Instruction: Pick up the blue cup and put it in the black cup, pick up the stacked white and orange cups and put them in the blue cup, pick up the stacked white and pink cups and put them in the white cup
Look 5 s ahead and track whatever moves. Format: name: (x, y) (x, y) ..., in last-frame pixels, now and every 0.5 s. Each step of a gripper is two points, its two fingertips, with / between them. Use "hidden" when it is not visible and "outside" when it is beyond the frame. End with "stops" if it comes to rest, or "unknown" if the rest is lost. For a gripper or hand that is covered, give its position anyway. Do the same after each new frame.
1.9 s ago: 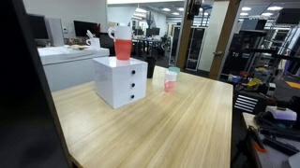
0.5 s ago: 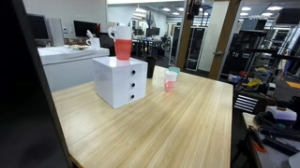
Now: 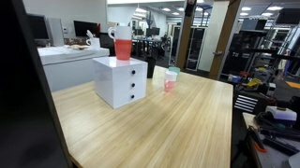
gripper: (188, 16)/(188, 14) (197, 18)/(192, 18) (203, 27)/(194, 28) (198, 41)/(188, 43) (194, 49)/(184, 52) (189, 56)/(178, 59) (180, 59)/(170, 63) (176, 64)/(167, 69) (177, 69)/(168, 74) (178, 72)/(170, 76) (176, 73)/(173, 75)

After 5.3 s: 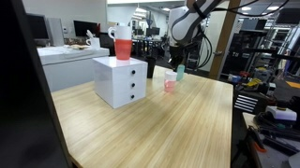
light blue cup: (179, 72) (178, 59) (177, 46) (169, 37) (161, 40) (155, 45) (152, 48) (151, 52) (152, 54) (155, 56) (155, 58)
gripper: (176, 71)/(175, 72) (177, 66)/(176, 66) (175, 44)/(175, 45) (166, 32)/(165, 33) (158, 37)/(157, 38) (152, 42)/(151, 42) (149, 46)/(148, 46) (148, 50)/(148, 51) (149, 52)/(148, 52) (152, 54)/(151, 55) (155, 53)/(149, 55)

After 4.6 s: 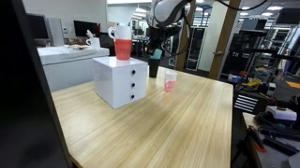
white mug with handle: (122, 36) (122, 36) (122, 36) (122, 36) (122, 36) (121, 37) (120, 37) (122, 36) (125, 36) (128, 37) (141, 58)
orange cup: (123, 49) (123, 49) (123, 49) (123, 49) (123, 49) (123, 49) (121, 49) (122, 49) (124, 49) (127, 49) (134, 56)
gripper: (152, 55)/(152, 55) (155, 51)/(148, 54) (155, 33)/(146, 37) (149, 21)/(140, 25) (139, 18)/(130, 21) (133, 24)/(125, 28) (131, 30)/(123, 35) (129, 32)/(124, 35) (129, 34)/(128, 35) (134, 34)/(133, 34) (138, 24)/(138, 24)

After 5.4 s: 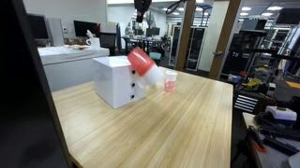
white mug with handle: (151, 75) (208, 135) hidden hidden hidden hidden hidden hidden hidden hidden hidden
orange cup: (141, 61) (202, 154) hidden hidden hidden hidden hidden hidden hidden hidden hidden
gripper: (140, 23)/(139, 23) (143, 25)/(139, 25) (146, 24)/(138, 24) (146, 23)/(138, 23) (146, 23)/(139, 24) (146, 23)/(138, 24) (147, 22)/(139, 23) (156, 24)/(148, 24) (167, 35)/(160, 36) (170, 44)/(163, 47) (176, 51)/(170, 54)

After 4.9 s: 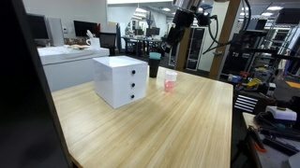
gripper: (174, 50)/(167, 53) (181, 55)/(174, 58) (182, 61)/(177, 65) (179, 46)/(175, 50) (180, 46)/(175, 49) (179, 57)/(174, 61) (176, 73)/(170, 78) (172, 69)/(166, 75) (175, 72)/(169, 77) (178, 73)/(171, 78) (176, 76)/(170, 83)

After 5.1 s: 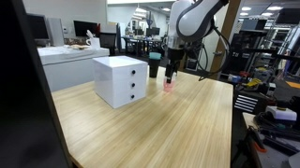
small white cup: (170, 78) (169, 78) (169, 77) (169, 65) (168, 52) (167, 40) (161, 35) (159, 39) (155, 42) (155, 37) (158, 38)
pink cup: (168, 85) (168, 85) (167, 84) (167, 72) (166, 59) (165, 47) (159, 41) (157, 45) (154, 48) (154, 43) (157, 44)
gripper: (174, 76)/(169, 83) (173, 77)/(168, 84) (172, 79)/(168, 84) (174, 76)/(171, 81) (176, 58)/(171, 61) (170, 42)/(164, 44) (165, 37)/(159, 39) (162, 42)/(156, 44) (159, 45)/(152, 47) (160, 39)/(153, 41) (162, 41)/(156, 43)

